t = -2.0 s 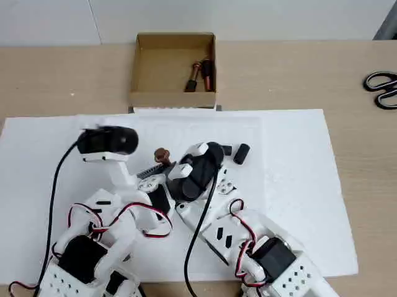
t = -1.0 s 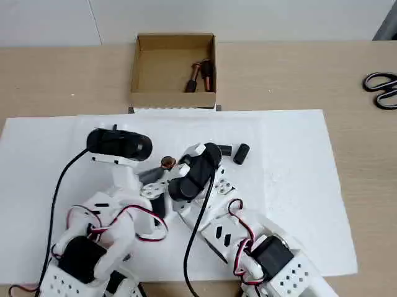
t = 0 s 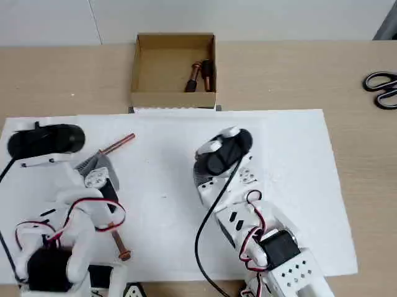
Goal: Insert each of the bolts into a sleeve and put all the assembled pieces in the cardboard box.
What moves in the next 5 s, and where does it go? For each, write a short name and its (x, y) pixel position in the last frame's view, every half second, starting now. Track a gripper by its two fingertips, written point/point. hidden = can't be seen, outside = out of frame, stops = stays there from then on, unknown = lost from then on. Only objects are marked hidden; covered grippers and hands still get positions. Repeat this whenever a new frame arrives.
copper bolt: (207, 168) hidden hidden hidden hidden hidden hidden hidden (185, 79) stops
left gripper: (99, 152)/(105, 154) (99, 164)/(104, 164) (102, 173)/(107, 173) (104, 178)/(109, 178) (104, 177)/(109, 177) (104, 175)/(109, 175) (102, 174)/(107, 174) (98, 174)/(103, 174) (94, 173)/(99, 173) (83, 176)/(89, 175) (76, 172)/(83, 170)
right gripper: (198, 173)/(212, 166) (195, 132)/(207, 127) (184, 103)/(196, 98) (178, 85)/(189, 81) (178, 84)/(190, 81) (178, 84)/(190, 82) (181, 88)/(194, 87) (190, 99)/(203, 99) (199, 109)/(212, 111) (222, 128)/(235, 132) (245, 142)/(258, 147)

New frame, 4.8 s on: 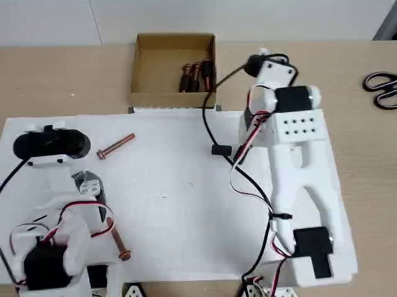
left gripper: (76, 173)/(83, 171) (76, 170)/(83, 169) (69, 166)/(79, 164) (81, 179)/(88, 178) (93, 192)/(98, 192) (83, 176)/(89, 176) (76, 162)/(83, 161) (80, 156)/(90, 157) (88, 150)/(100, 154) (98, 144)/(110, 152) (103, 141)/(111, 149)
right gripper: (243, 139)/(256, 143) (247, 147)/(262, 153) (247, 147)/(262, 153) (247, 153)/(261, 158) (246, 158)/(260, 163) (246, 158)/(260, 163) (247, 159)/(260, 165) (249, 167)/(262, 171) (250, 171)/(262, 174) stops

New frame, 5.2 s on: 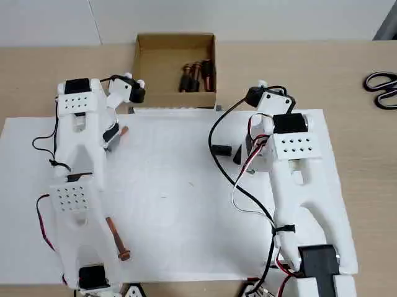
copper bolt: (112, 141) (105, 125) (105, 129) (106, 144) (106, 149) (102, 152) (105, 161) stops
left gripper: (105, 140)/(111, 148) (101, 130)/(110, 131) (103, 135)/(112, 132) (113, 149)/(115, 140) (112, 155)/(115, 146) (107, 156)/(111, 144) (107, 157)/(115, 129) (95, 157)/(115, 126) (89, 157)/(107, 141) (83, 158)/(100, 156) (78, 149)/(86, 157)
right gripper: (250, 171)/(262, 174) (250, 171)/(262, 174) (250, 171)/(262, 174) (250, 171)/(262, 174) (250, 171)/(262, 174) (250, 171)/(262, 174) (250, 171)/(262, 174) (250, 170)/(263, 172) (251, 168)/(263, 166) (251, 166)/(264, 161) (251, 165)/(263, 157)

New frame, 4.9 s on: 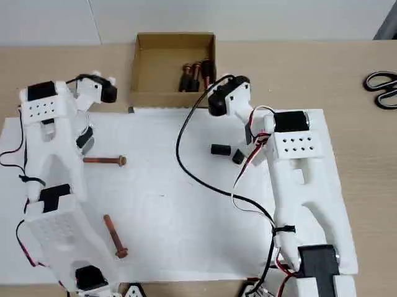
copper bolt: (105, 161) (105, 161) (105, 161) (105, 161) (105, 160) (105, 156) (105, 151) (105, 144) hidden hidden (94, 123)
left gripper: (76, 150)/(84, 157) (89, 147)/(96, 161) (101, 149)/(105, 166) (110, 153)/(111, 171) (116, 155)/(117, 172) (116, 152)/(116, 164) (115, 145)/(116, 153) (113, 135)/(116, 142) (106, 120)/(114, 126) (97, 118)/(105, 121) (90, 116)/(99, 116)
right gripper: (252, 165)/(264, 157) (249, 165)/(260, 156) (247, 165)/(258, 156) (246, 165)/(258, 156) (246, 165)/(258, 156) (247, 166)/(259, 157) (247, 166)/(259, 157) (244, 163)/(259, 153) (237, 156)/(261, 143) (232, 154)/(262, 142) (228, 151)/(262, 141)

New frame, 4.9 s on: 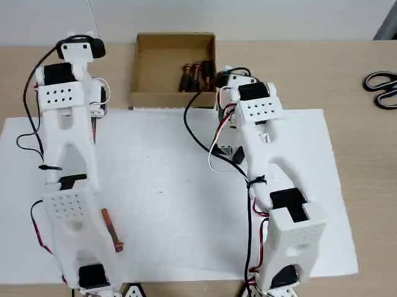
copper bolt: (94, 123) (94, 123) (81, 123) (79, 123) (79, 123) (79, 123) (82, 122) (93, 120) (109, 116) (116, 120) (105, 145)
black sleeve: (240, 154) (240, 154) (240, 154) (240, 154) (240, 154) (240, 154) (240, 150) (240, 141) (240, 131) hidden hidden
black sleeve: (221, 148) (221, 148) (221, 148) (221, 148) (221, 148) (218, 147) (212, 143) (208, 141) stops
left gripper: (90, 116)/(99, 116) (90, 116)/(99, 116) (77, 118)/(86, 117) (74, 118)/(84, 118) (74, 118)/(84, 118) (74, 118)/(84, 118) (77, 117)/(86, 116) (88, 112)/(98, 112) (104, 107)/(114, 107) (111, 106)/(121, 106) (95, 130)/(105, 127)
right gripper: (228, 152)/(262, 141) (226, 148)/(261, 143) (228, 152)/(261, 143) (230, 144)/(264, 140) (232, 150)/(266, 144) (231, 154)/(265, 148) (232, 149)/(254, 149) (233, 139)/(247, 143) (233, 129)/(247, 133) (244, 121)/(259, 127) (256, 121)/(272, 128)

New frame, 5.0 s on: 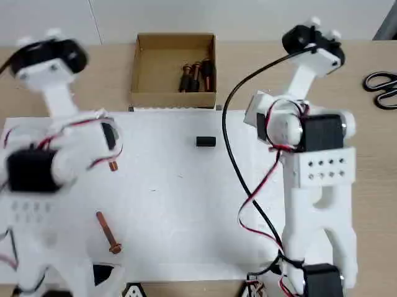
copper bolt: (105, 145) (96, 158) (100, 160) (104, 162) (108, 164) (147, 162) (168, 164) (177, 168) (170, 160) (173, 162) (174, 163)
left gripper: (95, 130)/(105, 127) (81, 145)/(91, 139) (86, 149)/(96, 144) (90, 153)/(101, 148) (95, 157)/(105, 152) (135, 154)/(146, 150) (156, 155)/(167, 151) (164, 158)/(176, 155) (157, 152)/(169, 148) (160, 153)/(172, 149) (161, 154)/(174, 149)
right gripper: (256, 121)/(272, 128) (250, 146)/(266, 150) (234, 160)/(248, 160) (217, 174)/(231, 170) (201, 188)/(213, 179) (191, 189)/(202, 180) (186, 190)/(198, 181) stops

